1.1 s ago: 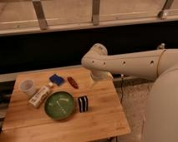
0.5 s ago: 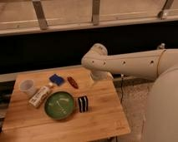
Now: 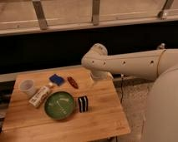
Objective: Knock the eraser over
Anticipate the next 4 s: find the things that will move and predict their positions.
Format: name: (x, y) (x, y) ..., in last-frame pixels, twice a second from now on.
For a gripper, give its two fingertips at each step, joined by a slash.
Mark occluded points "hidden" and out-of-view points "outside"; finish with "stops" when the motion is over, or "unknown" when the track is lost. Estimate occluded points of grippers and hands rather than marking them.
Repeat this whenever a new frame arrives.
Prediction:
black eraser with white stripes: (83, 104) (83, 104) (83, 104) (83, 104) (83, 104) (82, 104) (78, 105) (76, 105) (76, 105)
robot's right gripper: (92, 87)/(109, 78) (93, 87)/(109, 79) (98, 84)/(104, 81) (103, 89)/(104, 88) (99, 98)/(100, 98) (94, 103)/(96, 102) (82, 97)/(83, 97) (77, 89)/(78, 88) (83, 84)/(85, 84)

